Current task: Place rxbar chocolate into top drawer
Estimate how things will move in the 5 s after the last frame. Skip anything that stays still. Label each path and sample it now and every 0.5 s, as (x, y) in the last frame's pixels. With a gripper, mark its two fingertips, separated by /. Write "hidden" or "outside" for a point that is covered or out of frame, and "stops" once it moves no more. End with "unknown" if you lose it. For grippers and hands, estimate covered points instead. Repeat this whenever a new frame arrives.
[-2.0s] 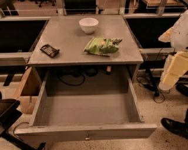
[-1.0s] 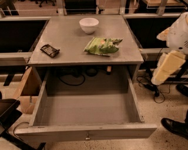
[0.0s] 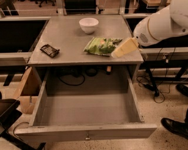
robot gripper: (113, 55)/(137, 31) (112, 52)/(138, 29) (105, 45)/(130, 24) (95, 38)/(118, 19) (84, 35)/(105, 18) (70, 35)/(89, 18) (52, 38)/(71, 21) (43, 44)/(60, 28) (40, 53)/(54, 37) (39, 58)/(51, 42) (39, 57)/(50, 46)

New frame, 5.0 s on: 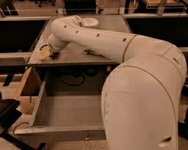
black rxbar chocolate bar: (50, 51) (50, 51) (50, 51) (55, 46) (69, 30) (79, 29) (82, 55) (84, 79) (87, 93) (88, 102) (88, 102)
robot gripper: (39, 57)/(50, 46) (40, 57)/(50, 47) (43, 55)/(50, 47) (50, 48)/(56, 42) (64, 33)/(70, 26) (75, 31)/(80, 24) (79, 57)/(83, 51) (81, 81)/(86, 75) (84, 94)/(89, 88) (86, 103)/(90, 97) (85, 103)/(90, 97)

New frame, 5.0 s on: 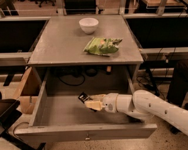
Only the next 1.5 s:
black rxbar chocolate bar: (88, 102) (88, 109) (88, 111) (88, 111)
robot gripper: (85, 103)/(90, 97) (85, 107)/(99, 93) (91, 96)/(106, 77) (100, 76)/(113, 54)

